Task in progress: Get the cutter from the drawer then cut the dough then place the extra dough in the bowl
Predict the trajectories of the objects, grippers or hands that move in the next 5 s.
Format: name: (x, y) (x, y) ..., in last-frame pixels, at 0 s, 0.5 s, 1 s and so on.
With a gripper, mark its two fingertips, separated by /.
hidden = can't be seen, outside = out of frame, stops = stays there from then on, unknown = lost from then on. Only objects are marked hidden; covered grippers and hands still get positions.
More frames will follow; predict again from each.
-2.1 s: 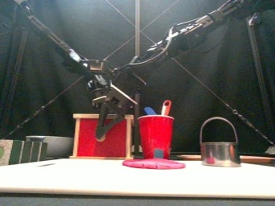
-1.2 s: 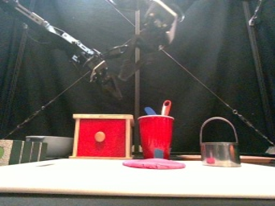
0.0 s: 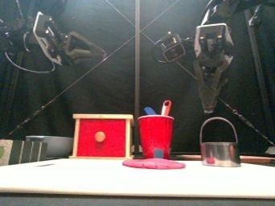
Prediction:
round metal cutter with handle: (220, 147) (220, 147) (207, 137) (172, 132) (157, 134) (155, 139) (154, 141) (155, 140) (157, 140) stops
robot's left gripper: (101, 50)/(100, 48) (102, 50)/(101, 48) (103, 57)/(103, 55) (102, 71)/(102, 69) (93, 78)/(92, 77) (92, 81)/(92, 79) (90, 85)/(90, 83) (93, 95)/(93, 93) (107, 88)/(107, 84) (110, 77)/(107, 69) (109, 81)/(108, 75)
robot's right gripper: (193, 98)/(197, 106) (200, 114)/(203, 120) (192, 109)/(192, 111) (150, 98)/(150, 100) (143, 105)/(143, 107) (143, 111)/(144, 112) (139, 112)/(140, 114) (150, 98)/(150, 102) (163, 73)/(159, 89) (180, 91)/(168, 103) (154, 87)/(147, 93)

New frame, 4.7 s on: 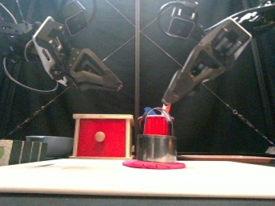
round metal cutter with handle: (157, 140) (157, 140) (156, 140) (156, 140) (154, 140) (158, 137) (154, 138) (152, 139) stops
robot's left gripper: (115, 79)/(113, 71) (102, 84)/(101, 78) (100, 86)/(99, 81) (97, 91)/(96, 87) (96, 92)/(95, 88) (93, 95)/(92, 92) (92, 97)/(91, 93) (91, 98)/(90, 95) (93, 95)/(91, 91) (111, 76)/(110, 67) (116, 64)/(114, 54)
robot's right gripper: (169, 81)/(158, 93) (153, 84)/(146, 92) (158, 96)/(149, 101) (149, 103)/(143, 106) (147, 107)/(144, 109) (147, 106)/(146, 108) (142, 104)/(141, 106) (141, 111)/(140, 112) (140, 103)/(139, 108) (161, 55)/(152, 77) (168, 74)/(160, 94)

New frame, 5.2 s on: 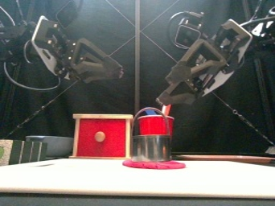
robot's left gripper: (116, 66)/(112, 55) (125, 94)/(120, 81) (129, 110)/(127, 102) (135, 117)/(134, 109) (134, 119)/(132, 112) (137, 117)/(136, 109) (138, 116)/(136, 109) (138, 118)/(137, 111) stops
robot's right gripper: (167, 70)/(156, 93) (174, 95)/(164, 117) (162, 103)/(154, 122) (169, 107)/(159, 126) (168, 108)/(161, 122) (169, 103)/(161, 116) (163, 108)/(157, 119) (171, 103)/(164, 114) (166, 106)/(159, 115) (167, 105)/(160, 114) (162, 116)/(155, 124)

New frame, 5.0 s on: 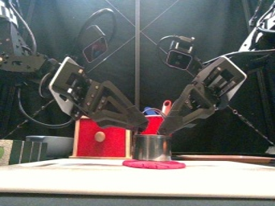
round metal cutter with handle: (153, 140) (153, 141) (152, 140) (152, 143) (151, 144) (153, 145) (155, 146) (153, 146) (146, 145) stops
flat pink dough: (154, 164) (154, 164) (154, 164) (154, 165) (154, 165) (155, 166) (157, 166) (155, 166) (148, 166) stops
robot's left gripper: (139, 119)/(139, 111) (137, 120)/(136, 115) (132, 129)/(131, 125) (133, 133)/(131, 132) (131, 143)/(128, 143) (132, 147)/(129, 147) (137, 151)/(136, 152) (127, 151)/(126, 151) (123, 151)/(122, 152) (122, 153)/(120, 154) (120, 159)/(117, 161)
robot's right gripper: (162, 116)/(155, 124) (161, 116)/(155, 124) (159, 122)/(156, 126) (167, 132)/(164, 135) (172, 144)/(168, 146) (179, 152)/(175, 153) (183, 156)/(178, 157) (185, 158)/(180, 160) (181, 153)/(176, 155) stops

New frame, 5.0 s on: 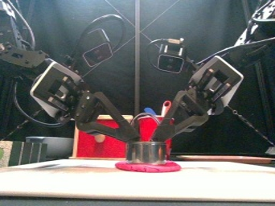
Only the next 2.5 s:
round metal cutter with handle: (146, 145) (146, 146) (145, 145) (139, 144) (147, 144) (158, 144)
flat pink dough: (148, 166) (148, 167) (147, 166) (140, 163) (148, 163) (159, 165)
robot's left gripper: (120, 159)/(117, 161) (117, 163)/(114, 165) (121, 153)/(118, 154) (128, 140)/(126, 140) (125, 131)/(121, 128) (122, 136)/(117, 135)
robot's right gripper: (180, 154)/(175, 156) (180, 157)/(175, 158) (177, 149)/(173, 151) (172, 134)/(162, 143) (175, 125)/(164, 135) (165, 111)/(157, 120)

